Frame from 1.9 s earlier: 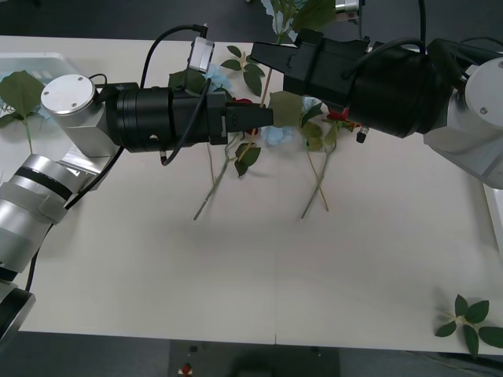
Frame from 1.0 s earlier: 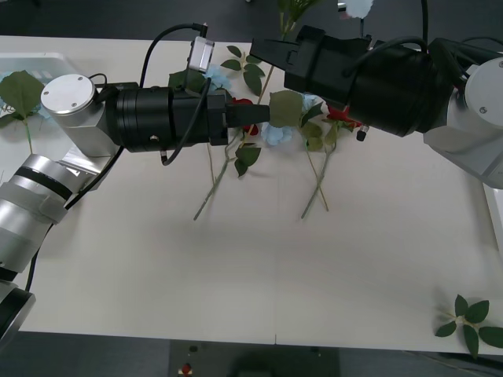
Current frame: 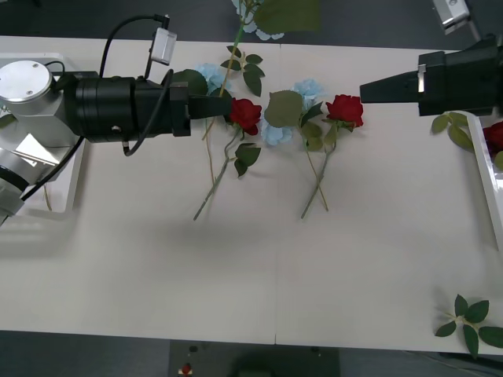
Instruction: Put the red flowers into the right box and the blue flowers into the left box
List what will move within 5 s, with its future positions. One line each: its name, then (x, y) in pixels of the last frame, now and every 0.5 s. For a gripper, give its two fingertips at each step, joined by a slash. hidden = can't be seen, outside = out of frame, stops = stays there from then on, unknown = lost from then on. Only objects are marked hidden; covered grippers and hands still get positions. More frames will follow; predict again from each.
blue hydrangea flower: (255, 36) (139, 20) (57, 19) (26, 40) (11, 66) (18, 91) (25, 101) (33, 107) (41, 112) (46, 115) (46, 115)
red rose: (331, 141) (331, 141) (331, 141) (331, 141) (331, 141) (331, 141) (340, 140) (364, 135) (387, 131) (424, 114) (483, 80)
robot's left gripper: (229, 104)/(229, 104) (123, 75)/(123, 75) (12, 78)/(12, 78) outside outside outside outside (5, 170)/outside (38, 151)/(21, 139) (49, 118)/(25, 106) (110, 138)/(77, 125)
robot's right gripper: (364, 91)/(379, 94) (420, 128)/(451, 147) (350, 127)/(387, 145) (326, 148)/(365, 161) (322, 150)/(359, 163) (317, 155)/(345, 162) (331, 159)/(331, 159) (345, 154)/(346, 154) (376, 150)/(376, 150) (421, 132)/(421, 133) (492, 114)/(492, 114)

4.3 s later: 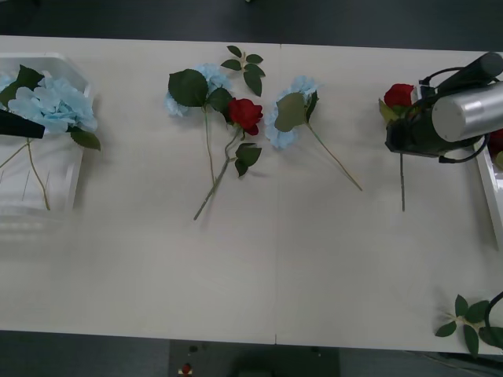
red rose: (401, 128) (460, 94) hidden hidden hidden hidden hidden hidden hidden hidden hidden
robot's left gripper: (40, 131)/(21, 122) (81, 121)/(49, 107) (138, 144)/(104, 134) (168, 141)/(132, 132) (194, 149)/(156, 139) (200, 130)/(164, 121) (215, 137)/(180, 128) (227, 135)/(193, 123) (220, 132)/(191, 121) (204, 126)/(204, 126) (204, 128)/(204, 128)
robot's right gripper: (398, 146)/(398, 146) (446, 111)/(447, 112) outside outside outside outside outside outside (405, 145)/(446, 137) (368, 158)/(404, 152) (324, 146)/(355, 139)

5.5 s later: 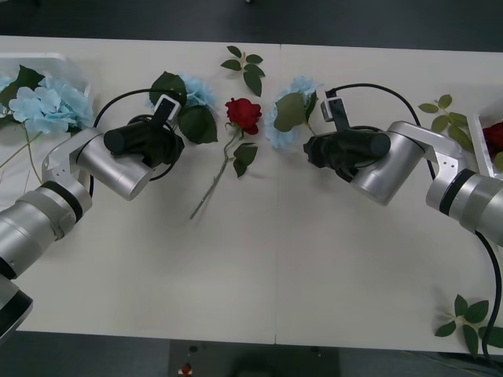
blue hydrangea flower: (180, 117) (180, 115) (183, 114) (185, 114) (188, 114) (153, 57) (95, 27) (3, 35) (2, 77) (6, 98) (9, 107)
blue hydrangea flower: (302, 122) (309, 116) (331, 89) (353, 62) (375, 35) (401, 24) (388, 22) (316, 35) (283, 35) (242, 46) (236, 40)
robot's left gripper: (171, 134)/(170, 134) (180, 137)/(152, 123) (199, 130)/(175, 118) (187, 127)/(187, 127) (186, 120)/(186, 120) (157, 90)/(157, 90) (82, 17)/(82, 17) outside outside outside (1, 129)/(1, 128)
robot's right gripper: (307, 146)/(333, 140) (317, 145)/(318, 145) (332, 127)/(333, 127) (378, 115)/(378, 115) (380, 52)/(380, 52) (379, 1)/(379, 1) (374, 3)/(374, 3) (319, 65)/(320, 65) (282, 63)/(282, 63) (246, 78)/(246, 78) (230, 58)/(231, 58)

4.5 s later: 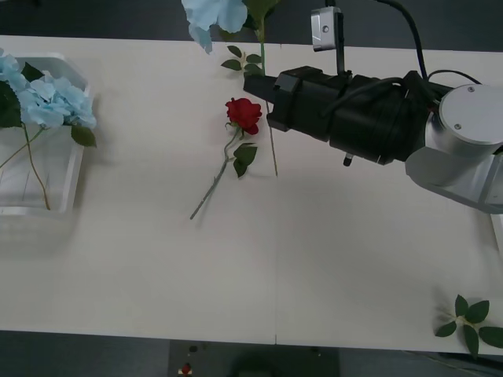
blue hydrangea flower: (6, 98) (9, 107) stops
blue hydrangea flower: (242, 46) (236, 40) (233, 46) (234, 51) (246, 49) (246, 42) (249, 40) (249, 39) (249, 39) (248, 39) (252, 37)
robot's left gripper: outside (1, 129)/(1, 128) (25, 139)/outside outside outside (41, 62)/(41, 63) (121, 78)/(138, 88) (191, 81)/(203, 87) (232, 116)/(235, 113) (258, 118)/(257, 115) (268, 127)/(266, 121)
robot's right gripper: (246, 78)/(246, 78) (230, 58)/(231, 58) (222, 79)/(222, 79) (231, 83)/(231, 83) (240, 81)/(240, 81) (243, 69)/(244, 69) (246, 66)/(246, 66) (245, 66)/(246, 66) (245, 66)/(245, 66) (243, 66)/(243, 66) (247, 61)/(247, 62)

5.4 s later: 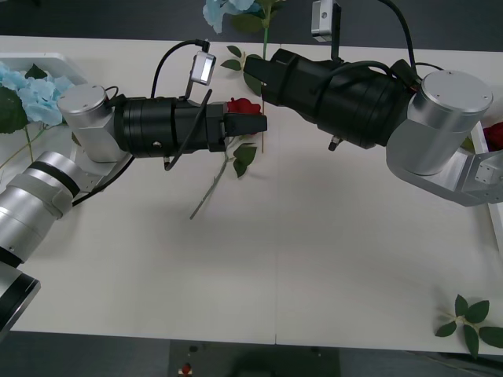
blue hydrangea flower: (5, 108) (5, 108) (5, 108) (5, 108) (5, 108) (5, 108) (5, 108) (5, 108) (7, 110) (12, 115) (17, 119)
blue hydrangea flower: (252, 35) (251, 36) (184, 28) (117, 20) (60, 14) (18, 8) (4, 22) (9, 47) (14, 68) (18, 79) (23, 91)
robot's left gripper: (267, 122)/(267, 121) (267, 121)/(267, 121) (261, 113)/(261, 113) (164, 82)/(165, 82) (22, 85)/(22, 85) outside outside outside outside (11, 164)/(11, 164) (15, 158)/(14, 158)
robot's right gripper: (247, 62)/(247, 62) (238, 55)/(262, 62) (243, 50)/(272, 63) (331, 77)/(350, 86) (377, 63)/(401, 80) (382, 79)/(411, 98) (390, 115)/(418, 133) (399, 171)/(436, 183) (444, 217)/(492, 217) (431, 199)/(467, 181) (437, 176)/(441, 131)

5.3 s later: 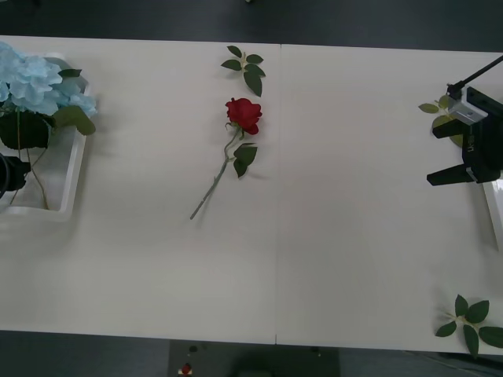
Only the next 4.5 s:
robot's left gripper: (28, 166)/(21, 166) (44, 179)/(11, 174) outside outside (55, 83)/(59, 80) (148, 100)/(140, 89) (221, 138)/(205, 117) (243, 157)/(222, 134) (243, 156)/(215, 137) (236, 143)/(204, 130)
robot's right gripper: (430, 177)/(435, 135) (426, 173)/(430, 133) (422, 160)/(426, 124) (428, 163)/(433, 129) (436, 166)/(442, 133) (435, 171)/(441, 135) (408, 167)/(425, 140) (404, 175)/(421, 148) stops

